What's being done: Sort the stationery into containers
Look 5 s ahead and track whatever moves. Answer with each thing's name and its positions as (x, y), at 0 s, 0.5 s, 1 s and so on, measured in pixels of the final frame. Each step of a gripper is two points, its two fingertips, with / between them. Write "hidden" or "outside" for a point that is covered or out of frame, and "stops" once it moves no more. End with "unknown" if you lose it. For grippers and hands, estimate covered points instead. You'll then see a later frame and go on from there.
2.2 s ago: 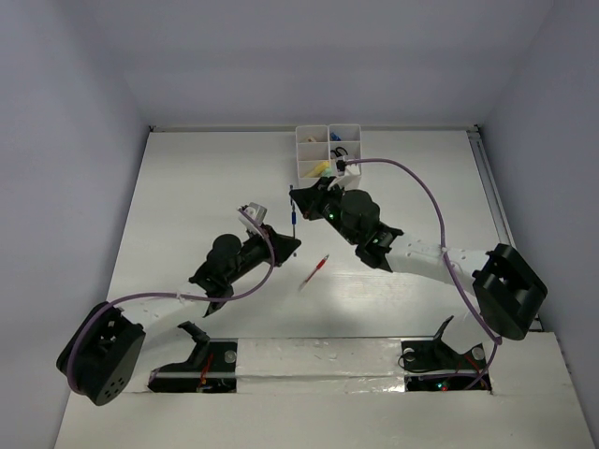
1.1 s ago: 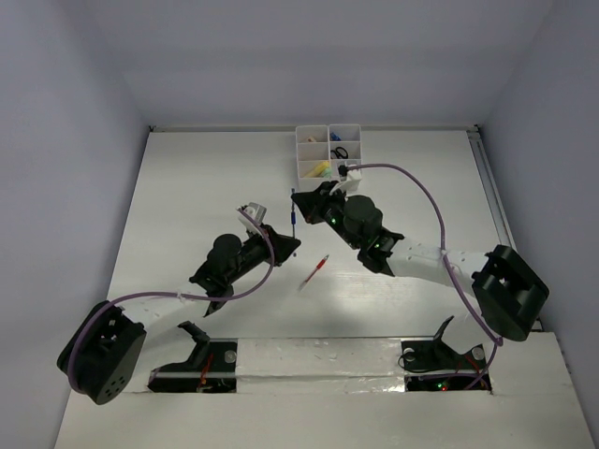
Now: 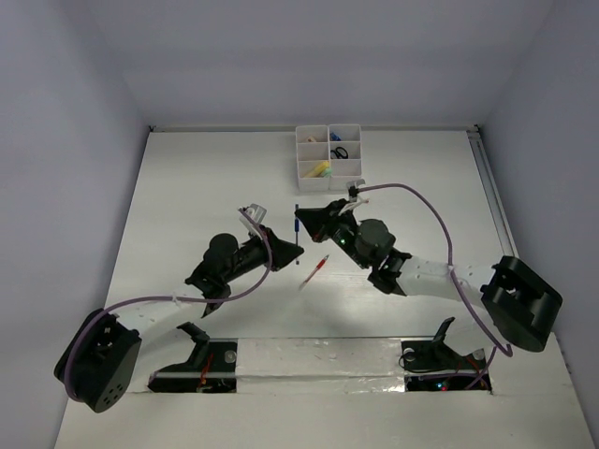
blue pen: (297, 237) (301, 248) (301, 245) (299, 227) (311, 240) (314, 237) (342, 185) (360, 151) (354, 155) (350, 165) (351, 175)
blue pen cap: (297, 213) (303, 224) (302, 220) (294, 203) (310, 214) (313, 212) (348, 166) (368, 135) (362, 138) hidden hidden
robot's left gripper: (300, 245)/(301, 246) (304, 256)/(305, 256) (305, 256)/(306, 257) (304, 237)/(305, 237) (317, 251)/(317, 252) (315, 249)/(318, 254) (295, 233)/(312, 248) (287, 234)/(309, 248) (290, 240)/(311, 252) (290, 240)/(312, 253) (285, 236)/(308, 247)
robot's right gripper: (295, 213)/(295, 213) (301, 226)/(301, 226) (302, 225)/(302, 225) (304, 230)/(320, 223) (299, 233)/(308, 224) (303, 226)/(304, 225) (343, 168)/(345, 168) (362, 131)/(365, 132) (357, 140)/(359, 140) (344, 145)/(362, 148) (351, 134)/(371, 138)

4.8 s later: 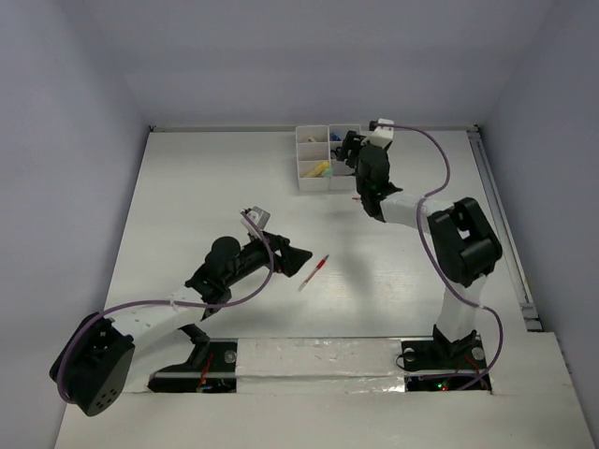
red pen: (314, 272) (314, 272) (314, 272) (319, 272) (322, 273) (314, 251) (303, 224) (297, 224) (295, 230) stops
robot's left gripper: (289, 239)/(311, 252) (274, 231)/(300, 240) (262, 228)/(290, 233) (262, 227)/(290, 233) (259, 227)/(287, 232) (266, 230)/(292, 236) (296, 240)/(310, 249) (296, 240)/(307, 247) (297, 240)/(303, 244) (299, 243)/(300, 243) (296, 240)/(298, 241)
robot's right gripper: (346, 138)/(368, 142) (330, 187)/(346, 187) (309, 265)/(327, 263) (313, 263)/(320, 262) (318, 261)/(319, 261) (326, 236)/(326, 236) (304, 205)/(304, 205) (297, 210)/(297, 210) (295, 219)/(295, 219) (293, 219)/(293, 219) (333, 206)/(338, 206)

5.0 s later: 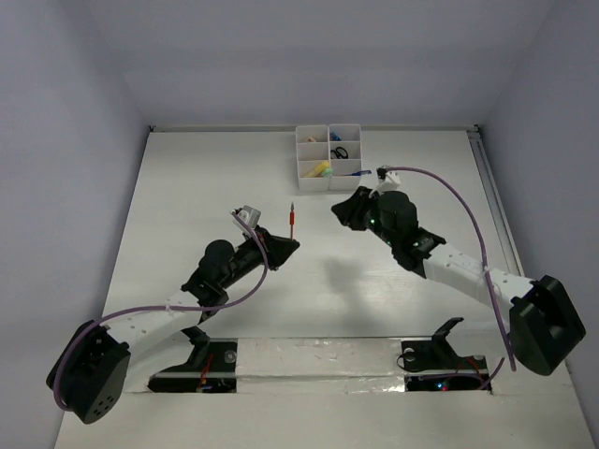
red pen cap: hidden (360, 199) hidden hidden (359, 200) (358, 205) (358, 208) (358, 209) (345, 219) (320, 207) (294, 195)
robot's right gripper: (333, 206)/(338, 206) (350, 210)/(366, 215) (353, 201)/(369, 205) (354, 195)/(369, 198) (363, 195)/(365, 195) (359, 205)/(365, 206) (358, 209)/(364, 209) (359, 207)/(359, 207) (347, 211)/(347, 211) (309, 184)/(309, 184) (297, 187)/(297, 187)

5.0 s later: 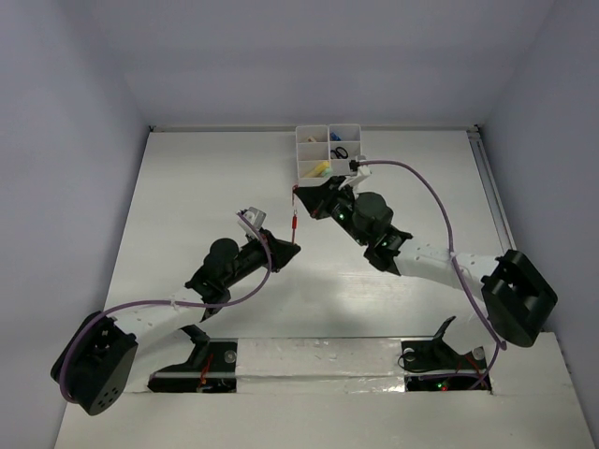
red pen: (294, 233) (292, 231) (291, 230) (294, 236) (297, 246) (295, 236) (297, 230) (300, 234) (306, 225) (333, 184) (357, 152)
red pen cap: (294, 195) (291, 202) (290, 208) (294, 215) (296, 224) (291, 213) (292, 206) (295, 210) (305, 202) (336, 164) (363, 133)
robot's left gripper: (297, 245)/(299, 245) (297, 243)/(298, 244) (296, 242)/(297, 243) (297, 245)/(298, 246) (302, 258)/(303, 259) (307, 261)/(308, 262) (304, 241)/(305, 242) (310, 251)/(311, 252) (306, 245)/(310, 249) (284, 230)/(304, 245) (278, 233)/(301, 246)
robot's right gripper: (297, 187)/(297, 187) (295, 194)/(295, 194) (292, 202)/(292, 202) (293, 208)/(293, 208) (293, 224)/(293, 224) (303, 229)/(304, 228) (311, 238)/(326, 227) (292, 232)/(300, 220) (296, 211)/(297, 211) (351, 154)/(353, 154) (358, 134)/(360, 134)

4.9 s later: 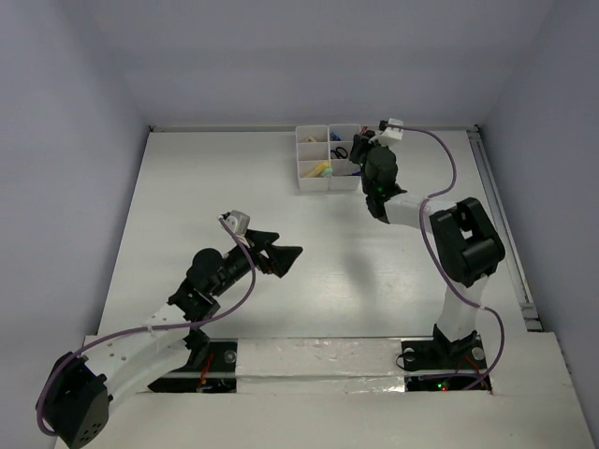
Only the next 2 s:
red pen: (358, 151) (351, 160) hidden (351, 172) (351, 172)
red pen cap: (363, 133) hidden hidden (362, 165) (362, 165)
robot's left gripper: (278, 233)/(301, 246) (277, 233)/(301, 245) (275, 230)/(297, 241) (253, 206)/(277, 215) (197, 191)/(229, 198)
robot's right gripper: (359, 134)/(360, 135) (348, 140)/(360, 142) (351, 131)/(379, 137) (394, 152)/(420, 150) (466, 185)/(487, 182)

